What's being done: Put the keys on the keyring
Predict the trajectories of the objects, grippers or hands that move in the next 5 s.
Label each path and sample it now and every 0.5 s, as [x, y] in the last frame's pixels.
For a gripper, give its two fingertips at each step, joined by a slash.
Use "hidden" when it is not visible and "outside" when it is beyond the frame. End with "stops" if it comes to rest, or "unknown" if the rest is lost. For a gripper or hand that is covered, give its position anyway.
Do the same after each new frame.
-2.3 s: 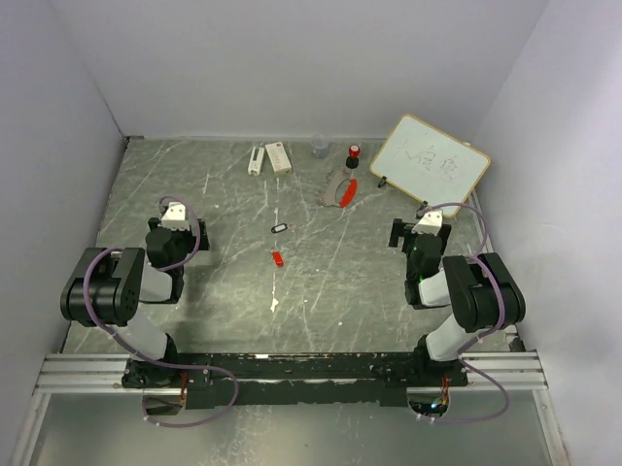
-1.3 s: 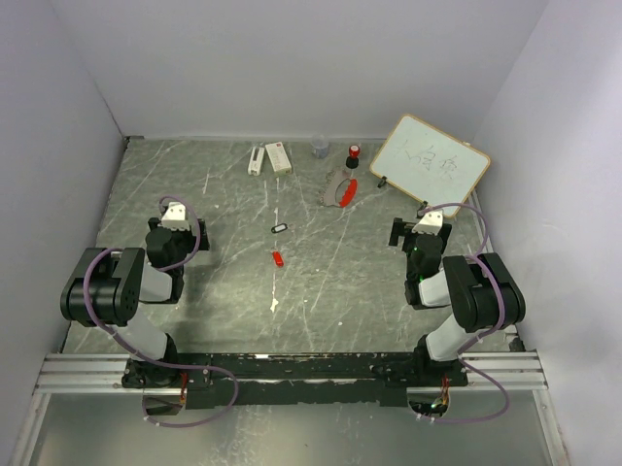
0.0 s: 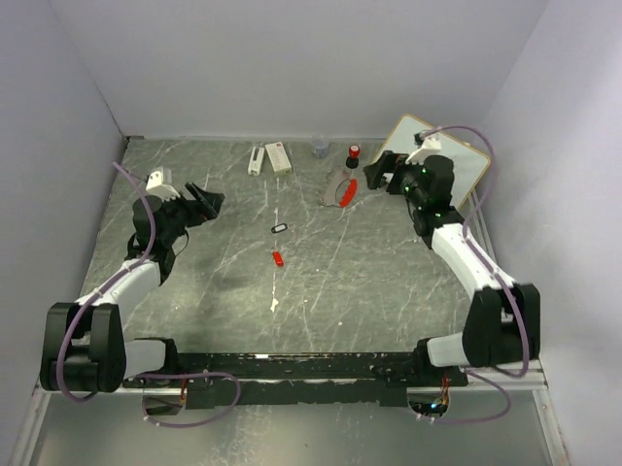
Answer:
metal keyring holder with red handle: [337, 189] hidden hidden [337, 189] [337, 189] [337, 189] [337, 189] [337, 189] [336, 190] [337, 196] [337, 216]
robot's left gripper: [200, 201]/[222, 195] [209, 199]/[229, 196] [210, 202]/[230, 199] [211, 203]/[230, 200] [211, 203]/[231, 201] [212, 205]/[231, 202] [213, 206]/[233, 203] stops
robot's right gripper: [364, 168]/[394, 169] [298, 186]/[324, 181] [308, 197]/[329, 194] [313, 200]/[325, 198] [321, 203]/[322, 203] [324, 209]/[328, 208] [313, 196]/[327, 194] [316, 196]/[329, 196] [321, 193]/[328, 192] [323, 195]/[324, 195] [325, 216]/[326, 216]

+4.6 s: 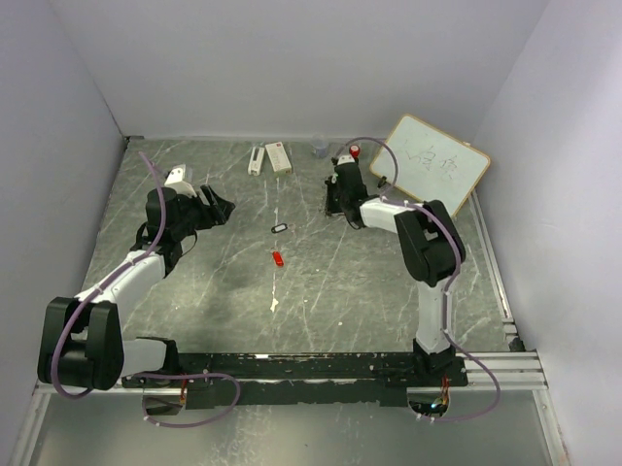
metal keyring holder with red handle: [337, 199] [336, 223] [332, 229] [326, 229] [323, 232] [322, 233] [326, 237] [326, 238] [326, 246] [325, 258] [320, 270]
robot's left gripper: [214, 208]/[233, 205] [223, 207]/[242, 206] [270, 216]/[286, 225] [285, 219]/[299, 230] [296, 211]/[309, 222] [308, 217]/[320, 229] [320, 220]/[324, 224] [314, 215]/[321, 222] [299, 209]/[311, 218] [294, 211]/[307, 219] [279, 204]/[295, 212]
robot's right gripper: [326, 203]/[327, 202] [328, 221]/[329, 221] [334, 212]/[335, 212] [333, 208]/[334, 208] [330, 214]/[331, 214] [327, 216]/[328, 215] [327, 217]/[328, 216] [329, 218]/[330, 217] [333, 222]/[334, 221] [324, 243]/[325, 242] [306, 261]/[308, 260]

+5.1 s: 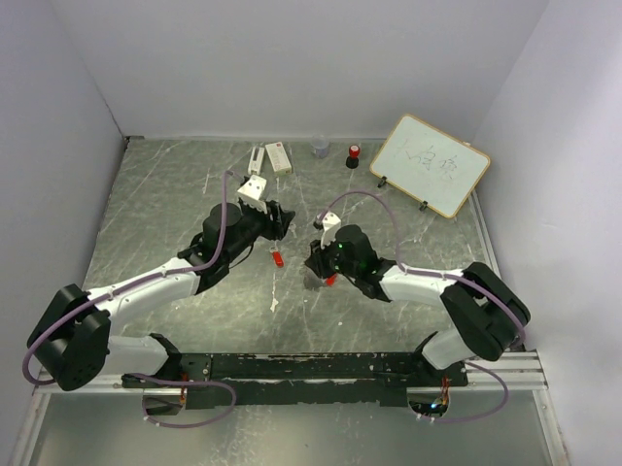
metal keyring holder with red handle: [319, 273] [318, 273] [317, 272] [315, 265] [313, 258] [310, 246] [307, 244] [309, 229] [310, 225] [308, 230] [311, 224]
robot's left gripper: [277, 204]/[294, 212] [274, 206]/[291, 213] [271, 206]/[289, 213] [271, 206]/[289, 213] [272, 207]/[290, 214] [293, 221]/[303, 231] [302, 223]/[309, 233] [304, 226]/[311, 236] [294, 234]/[302, 243] [288, 226]/[297, 235] [288, 227]/[297, 236]
robot's right gripper: [305, 262]/[310, 259] [300, 250]/[312, 244] [299, 262]/[310, 255] [306, 256]/[308, 256] [313, 248]/[314, 248] [319, 230]/[320, 230] [311, 230]/[312, 229] [312, 228]/[313, 227] [315, 222]/[316, 221] stops

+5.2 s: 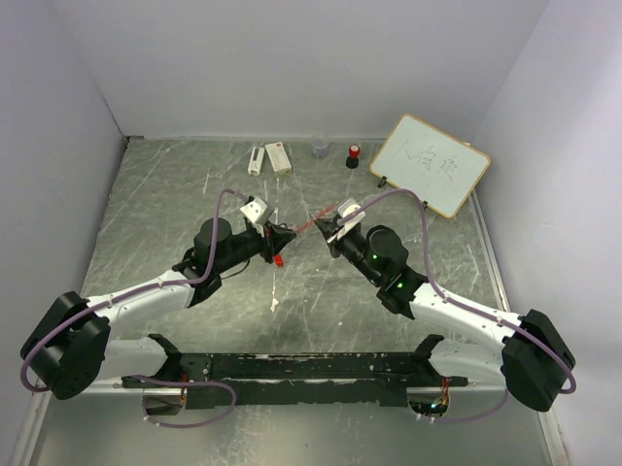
metal keyring holder with red handle: [313, 220] [312, 235] [313, 236] [314, 237] [315, 241] [310, 241] [297, 235] stops
robot's left gripper: [294, 232]/[294, 232] [292, 222]/[300, 230] [289, 215]/[300, 228] [300, 221]/[307, 232] [306, 226]/[306, 226] [304, 227]/[304, 227] [299, 223]/[299, 223] stops
robot's right gripper: [316, 220]/[317, 219] [316, 220]/[317, 219] [316, 220]/[317, 219] [312, 223]/[313, 222] [312, 226]/[313, 225] [314, 225]/[315, 224] [318, 223]/[326, 217] [318, 222]/[328, 215] [311, 225]/[320, 218] [310, 229]/[318, 222] [299, 237]/[312, 223]

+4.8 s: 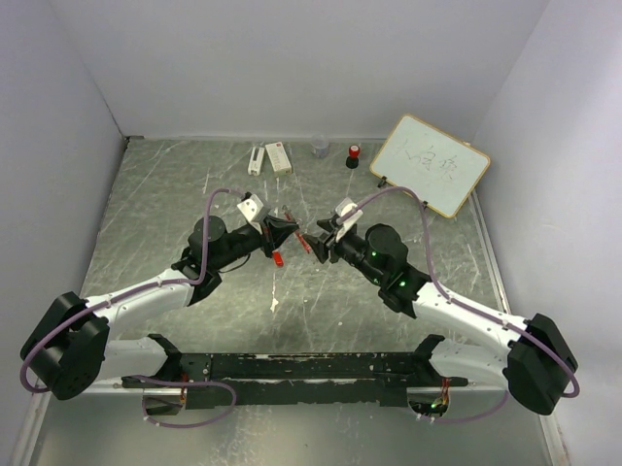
metal keyring holder with red handle: [298, 232] [297, 231] [296, 228] [300, 228] [303, 227] [307, 226] [313, 225] [318, 223] [322, 222] [327, 221] [330, 222]
robot's left gripper: [297, 224]/[297, 224] [297, 223]/[297, 223] [290, 216]/[298, 225] [264, 198]/[281, 210] [273, 208]/[287, 219] [282, 217]/[293, 229] [276, 215]/[288, 224] [271, 214]/[283, 222] [267, 216]/[287, 227] [279, 230]/[294, 236] [280, 222]/[293, 228]
robot's right gripper: [303, 235]/[316, 222] [295, 243]/[307, 229] [303, 232]/[305, 231] [316, 234]/[317, 232] [313, 233]/[315, 232] [317, 233]/[318, 232] [320, 227]/[321, 226] [324, 227]/[326, 226] [330, 228]/[331, 227] [335, 228]/[336, 227] [338, 228]/[339, 227]

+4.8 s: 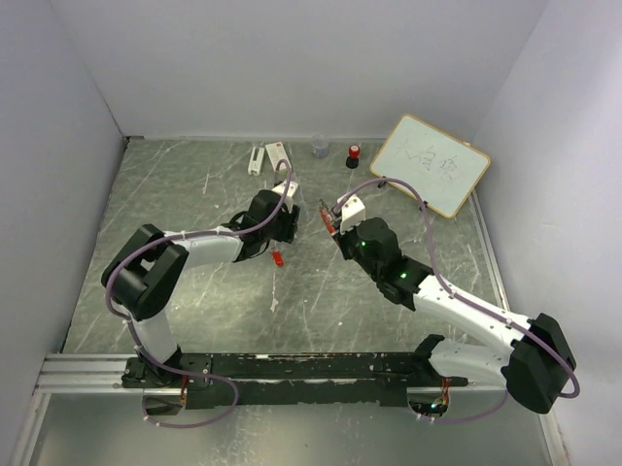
key with black tag: hidden hidden hidden hidden [288, 230] [291, 226] [293, 221] [294, 220] [295, 222] [298, 222] [302, 221]
robot's left gripper: [282, 222]/[296, 227] [278, 220]/[290, 227] [281, 224]/[291, 230] [283, 220]/[292, 227] [285, 219]/[292, 224] [288, 220]/[288, 220] [286, 211]/[286, 211] [286, 206]/[286, 206] [291, 211]/[291, 211] [296, 215]/[296, 215] [301, 212]/[301, 212]

